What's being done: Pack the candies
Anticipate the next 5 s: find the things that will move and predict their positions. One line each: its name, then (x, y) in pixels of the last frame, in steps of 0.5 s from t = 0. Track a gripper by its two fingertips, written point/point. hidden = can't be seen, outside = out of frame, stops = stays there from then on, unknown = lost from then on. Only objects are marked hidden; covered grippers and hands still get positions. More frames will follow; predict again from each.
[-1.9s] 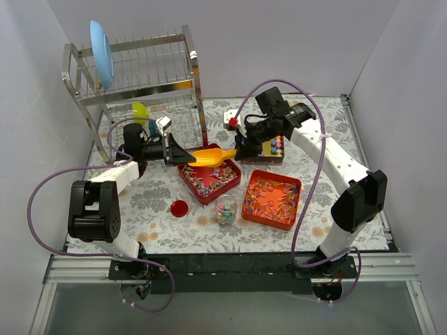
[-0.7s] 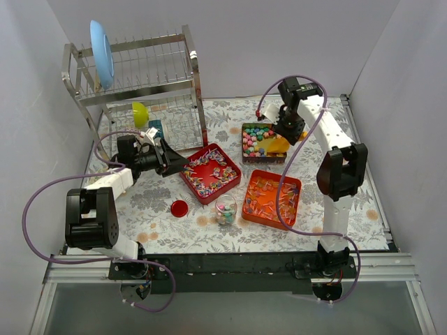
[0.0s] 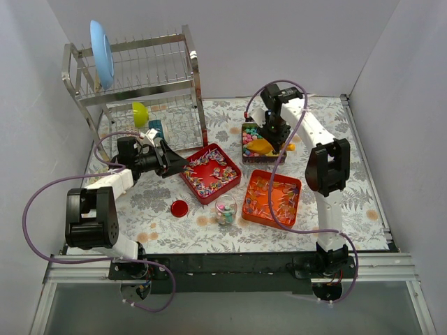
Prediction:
yellow scoop: (265, 147) (265, 143) (255, 136) (247, 131) (251, 128) (253, 128) (248, 149) (246, 172) (244, 190) (246, 188) (267, 187)
square tin of star candies: (263, 143) (262, 141) (254, 136) (248, 133) stops
robot's left gripper: (184, 169)/(189, 162) (183, 169)/(189, 162) (183, 175)/(189, 168) (179, 178)/(186, 172) (175, 178)/(181, 172) stops
robot's right gripper: (278, 151)/(281, 147) (277, 149)/(280, 145) (266, 142)/(269, 138) (259, 138)/(261, 134) (262, 140)/(265, 136) (268, 132)/(271, 128) (271, 157)/(271, 151) (271, 178)/(269, 172) (273, 178)/(270, 172) (274, 175)/(270, 169) (270, 166)/(266, 160)

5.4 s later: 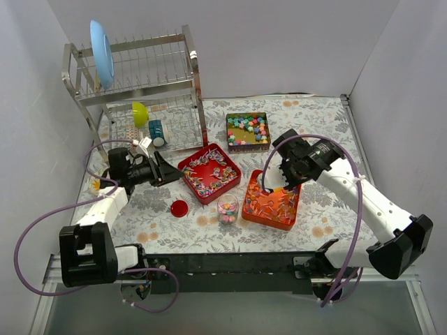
yellow scoop: (285, 186) (248, 163) (237, 153) (270, 167) hidden hidden hidden hidden hidden hidden (298, 200)
robot's left gripper: (180, 177)/(185, 174) (208, 163)/(209, 163) (216, 161)/(217, 160) (210, 163)/(215, 164) (207, 169)/(213, 169) (204, 169)/(210, 170) (202, 167)/(208, 168) (201, 165)/(208, 166) (200, 168)/(206, 168) stops
robot's right gripper: (305, 172)/(302, 166) (274, 151)/(273, 144) (256, 149)/(255, 142) (295, 158)/(293, 152) (310, 159)/(306, 155) (308, 165)/(303, 161) (309, 175)/(303, 172) (302, 161)/(296, 158) (310, 169)/(304, 166) (309, 179)/(302, 177) (312, 184)/(307, 180)

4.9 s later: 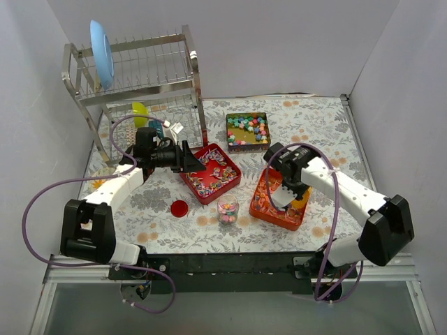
yellow scoop: (300, 197) (289, 205) (272, 189) (279, 182) (293, 177) (296, 173) (297, 172) (285, 166) (265, 157) (246, 153) (230, 156)
orange tray of lollipops: (280, 199) (277, 202) (271, 198) (270, 197) (270, 196) (270, 196) stops
robot's left gripper: (200, 168)/(206, 168) (200, 169)/(206, 168) (200, 169)/(206, 168) (198, 167)/(204, 166) (198, 166)/(204, 164) (195, 168)/(201, 166) (191, 168)/(197, 166) (189, 171)/(195, 170) (195, 170)/(196, 170) (214, 162)/(215, 162) (216, 157)/(217, 157)
robot's right gripper: (312, 178)/(307, 174) (311, 202)/(308, 197) (290, 186)/(289, 181) (294, 191)/(294, 186) (316, 178)/(315, 172) (317, 161)/(316, 156) (321, 165)/(319, 159) (307, 162)/(304, 157) (298, 153)/(296, 147) (273, 155)/(273, 149) (249, 155)/(249, 148)

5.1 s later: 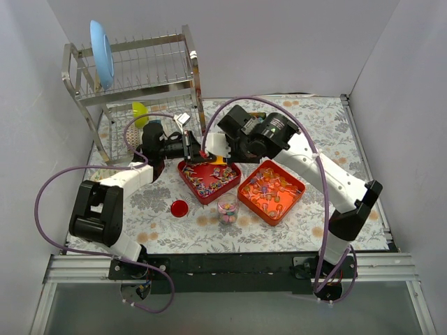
yellow scoop: (227, 157) (266, 178) (293, 189) (295, 191) (287, 183) (275, 186) (269, 190) (258, 191) (259, 186) (263, 178) (261, 179)
robot's left gripper: (216, 158)/(217, 157) (210, 164)/(213, 163) (208, 172)/(212, 170) (208, 172)/(212, 170) (206, 172)/(210, 170) (205, 172)/(209, 169) (202, 174)/(206, 171) (194, 166)/(198, 162) (191, 160)/(196, 157) (190, 160)/(196, 157) (188, 160)/(195, 157)
robot's right gripper: (249, 157)/(249, 150) (303, 182)/(304, 175) (314, 188)/(314, 181) (314, 189)/(314, 183) (310, 183)/(310, 177) (294, 181)/(294, 175) (288, 186)/(287, 181) (276, 194)/(276, 189) (277, 195)/(277, 190) (283, 175)/(283, 170) (290, 176)/(288, 170)

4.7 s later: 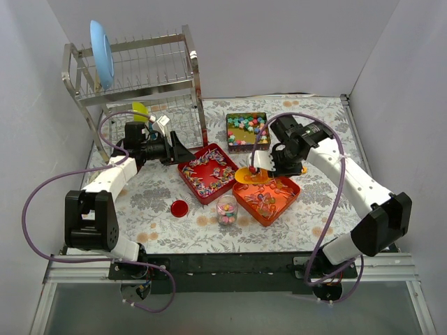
yellow scoop: (264, 174) (258, 181) (251, 179) (246, 175) (248, 172) (283, 154) (307, 153) (301, 154) (298, 153) (300, 151) (304, 150)
robot's left gripper: (189, 160)/(195, 157) (187, 161)/(194, 159) (186, 163)/(193, 161) (184, 161)/(192, 160) (184, 161)/(192, 159) (179, 168)/(189, 165) (167, 173)/(183, 171) (168, 183)/(182, 195) (176, 198)/(185, 216) (175, 197)/(183, 216) (178, 174)/(187, 194)
robot's right gripper: (287, 175)/(285, 169) (287, 167)/(283, 162) (275, 161)/(271, 156) (266, 159)/(261, 155) (262, 156)/(257, 152) (315, 148)/(315, 142) (319, 168)/(322, 165) (308, 167)/(315, 163) (301, 165)/(312, 159) stops

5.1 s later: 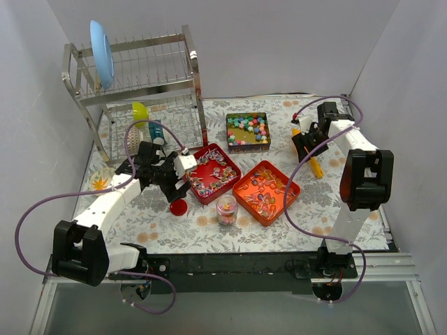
round red jar lid: (179, 207) (179, 207) (179, 207) (179, 207) (179, 207) (179, 207) (180, 203) (190, 197) (217, 194) (226, 201) (228, 199)
robot's left gripper: (178, 176)/(186, 196) (176, 193)/(185, 212) (175, 196)/(184, 212) (177, 184)/(185, 199) (179, 184)/(187, 205) (176, 193)/(185, 213) (176, 199)/(183, 215) (184, 177)/(191, 191) (220, 187)/(222, 202) (228, 195)/(230, 211) (228, 189)/(232, 205)

